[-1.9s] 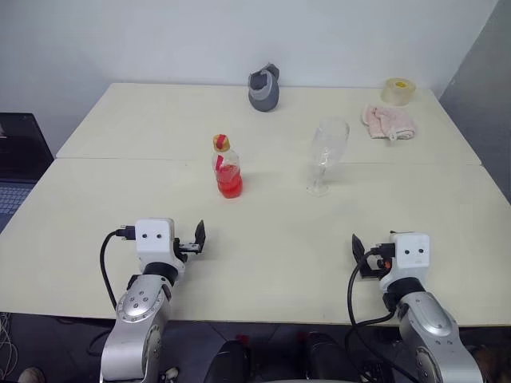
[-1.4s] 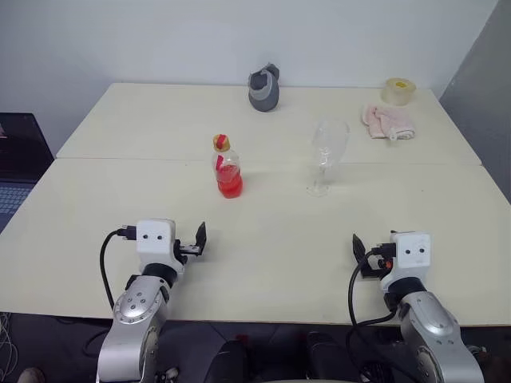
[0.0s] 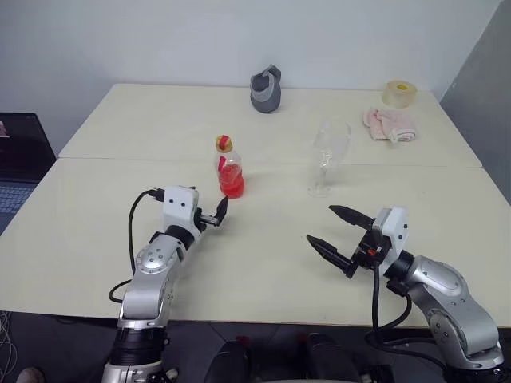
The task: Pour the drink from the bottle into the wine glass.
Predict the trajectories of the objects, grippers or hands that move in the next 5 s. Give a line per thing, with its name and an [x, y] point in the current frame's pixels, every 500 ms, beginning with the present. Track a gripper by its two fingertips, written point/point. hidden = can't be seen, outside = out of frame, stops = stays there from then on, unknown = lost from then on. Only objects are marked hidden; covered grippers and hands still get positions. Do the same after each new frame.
plastic bottle with red drink: [228, 170] [228, 170] [228, 170] [228, 170] [228, 170] [228, 170] [229, 170] [263, 163] [278, 165] [282, 166] [271, 170]
yellow bottle cap with red tape: [223, 143] [223, 143] [223, 143] [223, 143] [223, 143] [223, 143] [223, 143] [262, 133] [280, 134] [283, 133] [264, 133]
left gripper: [194, 187]/[228, 196] [204, 177]/[236, 189] [214, 169]/[247, 178] [218, 165]/[251, 174] [221, 162]/[254, 169] [220, 159]/[253, 165] [225, 158]/[247, 162] [264, 154]/[283, 162] [281, 157]/[299, 167] [285, 157]/[303, 167] [281, 158]/[296, 171]
right gripper: [306, 235]/[328, 207] [308, 228]/[332, 202] [308, 225]/[334, 199] [312, 226]/[338, 201] [314, 225]/[341, 201] [314, 224]/[342, 201] [314, 220]/[343, 197] [280, 152]/[310, 130] [266, 140]/[294, 125] [268, 131]/[284, 122] [252, 131]/[258, 119]

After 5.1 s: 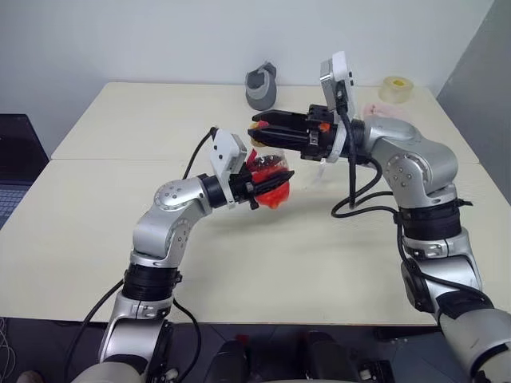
plastic bottle with red drink: [268, 171] [271, 172] [274, 174] [271, 167] [263, 152] [262, 156] [261, 159] [257, 171] [242, 178] [250, 162] [261, 156]
yellow bottle cap with red tape: [259, 132] [264, 135] [268, 137] [267, 130] [259, 116] [257, 119] [256, 123] [251, 136] [235, 144] [244, 127] [256, 120]
left gripper: [279, 158]/[295, 172] [283, 160]/[297, 173] [286, 162]/[300, 175] [282, 155]/[296, 167] [269, 140]/[284, 148] [269, 144]/[284, 153] [269, 148]/[283, 158] [267, 159]/[281, 171] [253, 165]/[266, 176] [258, 150]/[272, 161] [268, 144]/[283, 154]
right gripper: [248, 132]/[252, 118] [252, 135]/[255, 120] [257, 138]/[258, 122] [263, 138]/[272, 116] [264, 123]/[288, 101] [256, 125]/[276, 106] [248, 127]/[263, 112] [240, 140]/[247, 125] [256, 159]/[259, 125] [258, 136]/[279, 105] [252, 116]/[282, 89]

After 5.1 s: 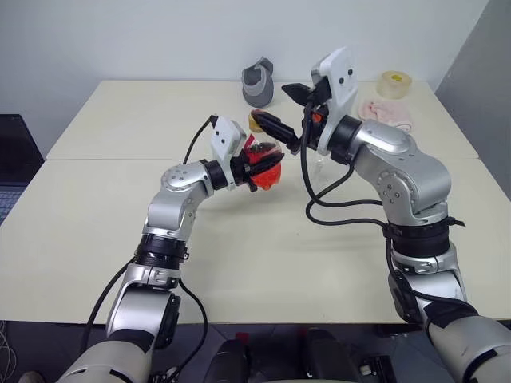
plastic bottle with red drink: [263, 156] [263, 156] [263, 160] [261, 166] [259, 168] [263, 168] stops
yellow bottle cap with red tape: [258, 120] [259, 120] [258, 123] [256, 128] [254, 129] [258, 129] [258, 130] [258, 128] stops
left gripper: [270, 144]/[285, 154] [270, 144]/[285, 154] [271, 148]/[286, 159] [271, 154]/[285, 165] [271, 156]/[284, 168] [274, 156]/[288, 168] stops
right gripper: [252, 114]/[281, 87] [237, 126]/[267, 97] [244, 127]/[270, 98] [256, 135]/[279, 106] [257, 140]/[279, 109] [242, 129]/[267, 102] [260, 136]/[283, 107] [271, 144]/[294, 117] [251, 135]/[271, 113] [248, 132]/[262, 119] [246, 129]/[259, 115]

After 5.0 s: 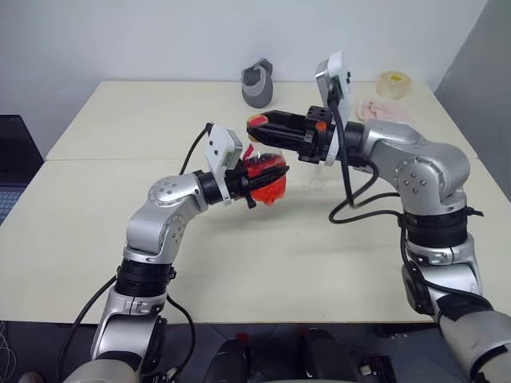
plastic bottle with red drink: [264, 166] [268, 170] [269, 166] [270, 168] [271, 174] [271, 181] [271, 185] [267, 182] [240, 177] [185, 158] [170, 166]
yellow bottle cap with red tape: [258, 126] [265, 127] [266, 123] [269, 120] [292, 135] [336, 182] [363, 215] [364, 218] [364, 218] hidden hidden
left gripper: [275, 155]/[290, 167] [279, 158]/[293, 170] [280, 156]/[294, 168] [281, 157]/[295, 169] [283, 163]/[297, 175] [283, 171]/[296, 183] [282, 175]/[296, 186] [278, 172]/[292, 182] [247, 167]/[262, 175] [181, 148]/[201, 151] [161, 155]/[185, 157]
right gripper: [246, 129]/[259, 115] [254, 126]/[267, 117] [255, 124]/[267, 112] [257, 124]/[269, 108] [281, 139]/[294, 125] [327, 182]/[341, 175] [354, 211]/[372, 207] [347, 213]/[376, 203] [313, 217]/[336, 193] [274, 198]/[295, 166] [268, 195]/[289, 164]

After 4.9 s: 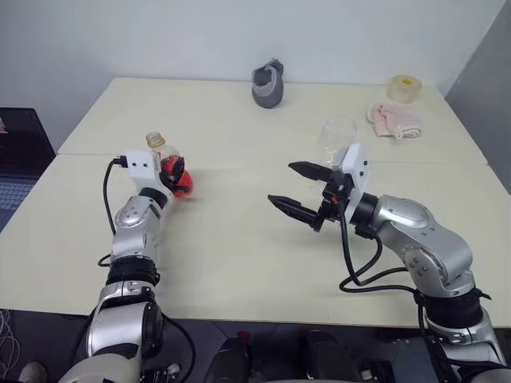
plastic bottle with red drink: [170, 166] [169, 168] [169, 168] [169, 168] [169, 168] [169, 168] [168, 169] [164, 169] [158, 171] [163, 169] [164, 169]
clear wine glass: [327, 156] [327, 156] [327, 156] [327, 156] [327, 156] [327, 156] [327, 155] [324, 152] [320, 150] [274, 163] [262, 172]
left gripper: [162, 155]/[183, 156] [157, 157]/[194, 160] [153, 173]/[190, 176] [169, 191]/[202, 197] [238, 198]/[263, 220] [241, 201]/[261, 229] [231, 190]/[251, 217] [226, 180]/[248, 205] [227, 183]/[249, 207] [191, 208]/[222, 227] [179, 208]/[212, 224]
right gripper: [267, 195]/[288, 164] [271, 192]/[292, 163] [275, 198]/[297, 170] [289, 203]/[313, 179] [322, 198]/[353, 189] [313, 185]/[347, 180] [305, 172]/[339, 167] [304, 164]/[335, 159] [302, 163]/[316, 160] [260, 178]/[271, 174] [248, 189]/[266, 179]

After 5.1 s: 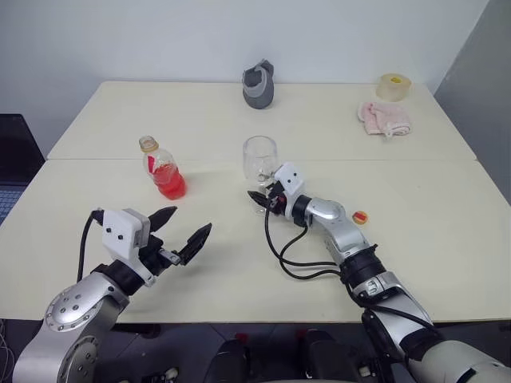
plastic bottle with red drink: [164, 169] [166, 168] [168, 168] [168, 168] [168, 168] [168, 168] [168, 168] [168, 168] [168, 167] [173, 163] [193, 154]
left gripper: [177, 207]/[212, 223] [167, 204]/[204, 216] [154, 200]/[192, 208] [143, 184]/[182, 193] [137, 173]/[173, 184] [146, 169]/[177, 179] [153, 163]/[185, 173] [157, 157]/[189, 166] [159, 152]/[187, 159] [169, 150]/[189, 154] [192, 143]/[210, 148]
right gripper: [248, 191]/[267, 180] [266, 207]/[290, 187] [288, 223]/[308, 198] [292, 224]/[312, 193] [296, 211]/[320, 183] [297, 204]/[322, 177] [298, 200]/[323, 177] [296, 201]/[321, 178] [293, 203]/[319, 180] [295, 202]/[321, 178] [295, 198]/[322, 174]

